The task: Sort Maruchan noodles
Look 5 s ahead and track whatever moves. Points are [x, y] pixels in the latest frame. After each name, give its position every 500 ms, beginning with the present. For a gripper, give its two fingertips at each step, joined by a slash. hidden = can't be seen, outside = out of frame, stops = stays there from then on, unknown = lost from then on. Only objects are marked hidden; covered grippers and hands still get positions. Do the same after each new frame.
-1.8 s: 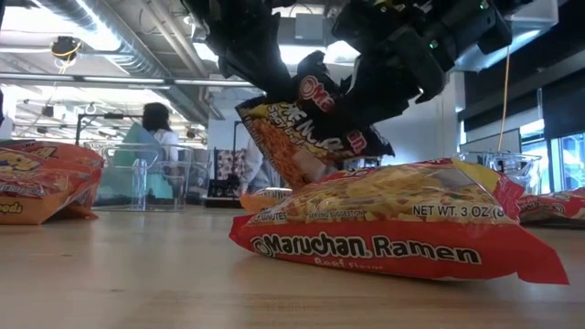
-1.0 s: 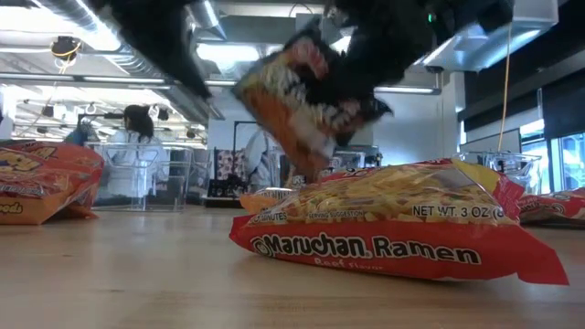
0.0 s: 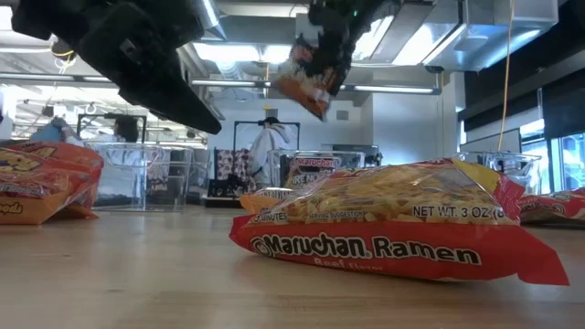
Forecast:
black Maruchan Fire Noodles packet: [315, 67] [314, 123] [314, 160] [314, 176] stops
robot's left gripper: [221, 130]/[220, 129] [224, 133]/[224, 132] [224, 132]/[224, 132] [224, 132]/[223, 132] [223, 133]/[223, 132] [223, 132]/[223, 131] [224, 130]/[223, 129] [256, 103]/[256, 102] [252, 135]/[252, 135] [243, 150]/[243, 149] [245, 148]/[245, 148]
robot's right gripper: [307, 76]/[308, 78] [312, 129]/[312, 131] [319, 170]/[318, 172] [314, 174]/[313, 175] [317, 167]/[317, 167] [316, 157]/[316, 155] [311, 130]/[309, 135] [323, 115]/[321, 123] [310, 146]/[312, 155] [302, 181]/[315, 189] [316, 190]/[321, 191]

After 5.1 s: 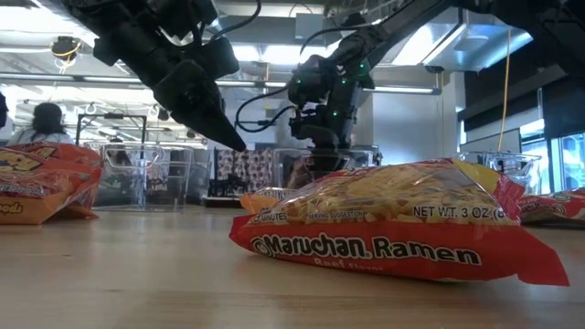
black Maruchan Fire Noodles packet: [315, 179] [315, 179] [315, 179] [315, 179] [317, 180] [318, 179] [317, 177] [320, 167] [341, 124] [344, 104] [334, 98]
robot's left gripper: [245, 148]/[245, 148] [245, 148]/[245, 148] [245, 148]/[245, 148] [245, 147]/[244, 147] [245, 147]/[245, 146] [245, 147]/[245, 146] [246, 146]/[245, 146] [246, 146]/[246, 146] [262, 119]/[261, 118] [268, 44]/[262, 34] [305, 49]/[304, 55]
robot's right gripper: [316, 190]/[319, 191] [315, 175]/[315, 175] [327, 163]/[329, 164] [309, 176]/[332, 185] [315, 200]/[339, 204] [317, 203]/[328, 205] [317, 202]/[317, 202] [317, 162]/[317, 162] [338, 100]/[338, 100] [354, 123]/[354, 123] [332, 102]/[332, 102]

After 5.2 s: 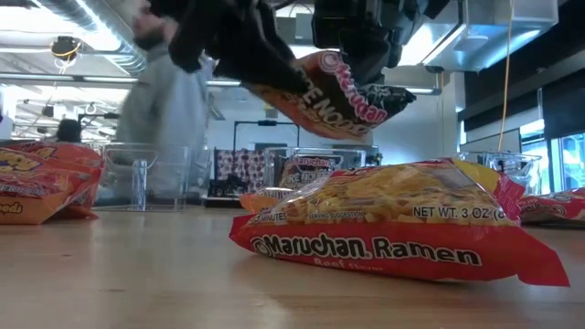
black Maruchan Fire Noodles packet: [330, 95] [325, 101] [294, 133] [273, 154] [280, 146] [288, 128] [293, 105] [298, 82] [311, 79] [315, 146] [316, 174]
robot's left gripper: [308, 79]/[306, 91] [306, 94]/[308, 97] [271, 132]/[271, 132] [260, 147]/[262, 147] [265, 142]/[267, 141] [273, 130]/[275, 129] [260, 120]/[262, 114] [200, 97]/[199, 95] [197, 126]/[196, 122] stops
robot's right gripper: [330, 101]/[330, 101] [321, 96]/[321, 104] [361, 89]/[355, 103] [318, 92]/[317, 107] [288, 115]/[289, 133] [285, 134]/[285, 143] [287, 126]/[287, 129] [299, 69]/[300, 74] [311, 71]/[313, 74] [313, 139]/[316, 140] [312, 180]/[314, 180]

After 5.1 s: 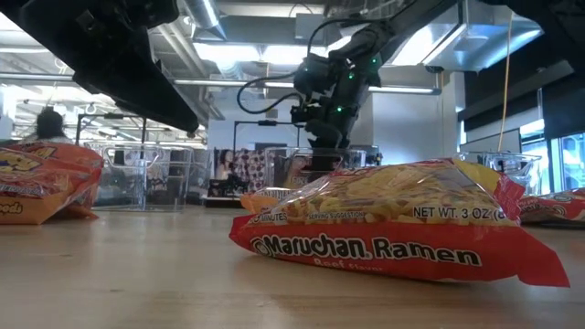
red Maruchan beef ramen packet: [559, 207] [559, 207] [559, 207] [559, 207] [559, 207] [559, 207] [558, 208] [554, 210] [553, 210] [547, 210] [541, 209]
robot's left gripper: [198, 127]/[196, 122] [198, 126]/[196, 122] [197, 127]/[195, 122] [201, 122]/[200, 117] [219, 104]/[218, 95] [230, 128]/[229, 115] [225, 133]/[223, 119] [225, 133]/[223, 119] [225, 132]/[224, 118] [264, 72]/[264, 50] outside
robot's right gripper: [310, 182]/[312, 182] [306, 168]/[311, 167] [302, 170]/[308, 165] [320, 105]/[324, 109] [485, 46]/[462, 84] outside outside outside outside outside outside

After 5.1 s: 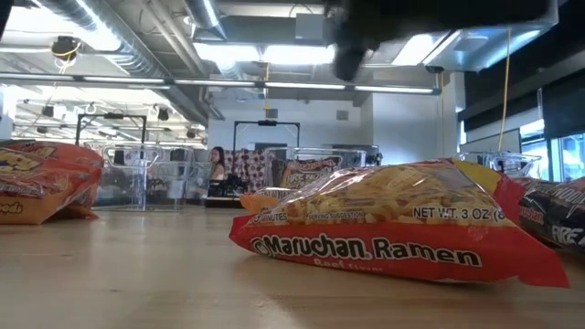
black Maruchan Fire Noodles packet: [565, 215] [569, 215] [573, 215] [576, 212] [575, 205] [574, 199] hidden [529, 108] [420, 47] [331, 52] [320, 121]
red Maruchan beef ramen packet: [398, 222] [393, 222] [389, 221] [387, 222] [385, 225] [379, 229] [375, 232] stops
robot's left gripper: outside outside [572, 205]/outside [555, 256]/outside [569, 250]/outside outside outside [437, 104]/[455, 83] [233, 103]/[225, 94] [208, 135]/[203, 128] [210, 136]/[205, 128]
robot's right gripper: outside outside outside outside outside outside outside outside/[578, 89] [366, 14]/[364, 28] [314, 47]/[316, 48] [312, 127]/[310, 126]

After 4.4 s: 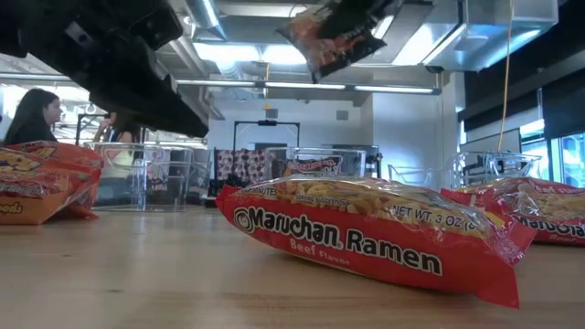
black Maruchan Fire Noodles packet: [333, 38] [322, 108] [318, 157] [317, 173] [316, 175] [315, 175] stops
robot's left gripper: [207, 132]/[201, 124] [210, 135]/[205, 128] [210, 136]/[206, 128] [210, 135]/[206, 127] [214, 135]/[210, 127] [216, 134]/[212, 126] [216, 133]/[212, 126] [217, 132]/[213, 125] [217, 132]/[213, 125] [217, 132]/[213, 124] [221, 133]/[218, 126]
robot's right gripper: [318, 38]/[320, 40] [310, 111]/[310, 109] [315, 170]/[312, 168] [316, 183]/[311, 179] [325, 144]/[317, 141] [341, 128]/[335, 131] [345, 156]/[340, 156] [339, 145]/[337, 145] [343, 154]/[341, 154] [335, 151]/[335, 151] [343, 136]/[343, 140]

